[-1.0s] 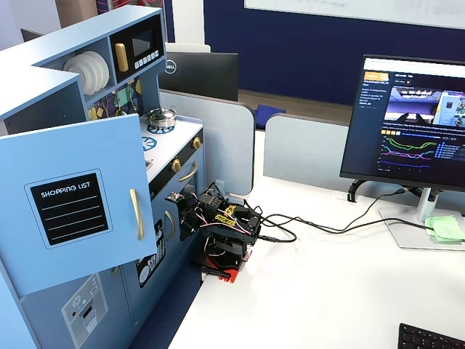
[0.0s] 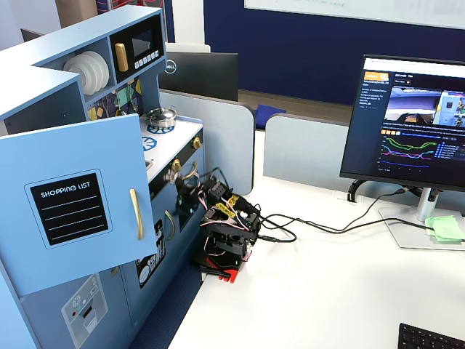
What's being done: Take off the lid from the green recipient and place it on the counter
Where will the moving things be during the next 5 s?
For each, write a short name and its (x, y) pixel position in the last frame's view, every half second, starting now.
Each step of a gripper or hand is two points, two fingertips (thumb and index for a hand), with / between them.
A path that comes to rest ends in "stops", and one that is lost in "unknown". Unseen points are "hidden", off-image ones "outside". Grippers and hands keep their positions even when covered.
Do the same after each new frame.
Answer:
green lid: hidden hidden hidden hidden hidden hidden hidden (137, 118) (148, 135) (151, 144) (152, 147)
black robot gripper: (182, 213)/(178, 217) (159, 171)/(154, 181) (141, 146)/(136, 158) (133, 141)/(127, 153) (129, 142)/(123, 152) (126, 145)/(123, 151) (127, 139)/(124, 143) (143, 122)/(140, 127) (157, 134)/(154, 138) (158, 143)/(155, 147) (156, 143)/(153, 148)
human hand: outside outside outside outside (461, 270)/(461, 310) (459, 272)/(458, 314) outside outside (464, 245)/(450, 266) (454, 247)/(440, 271) (452, 251)/(442, 277)

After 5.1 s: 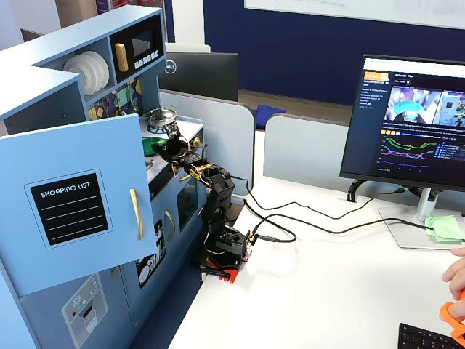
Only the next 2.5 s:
black robot gripper: (155, 143)/(153, 148) (160, 144)/(153, 150) (164, 191)/(159, 197) (174, 227)/(171, 231) (183, 237)/(181, 240) (184, 237)/(182, 240)

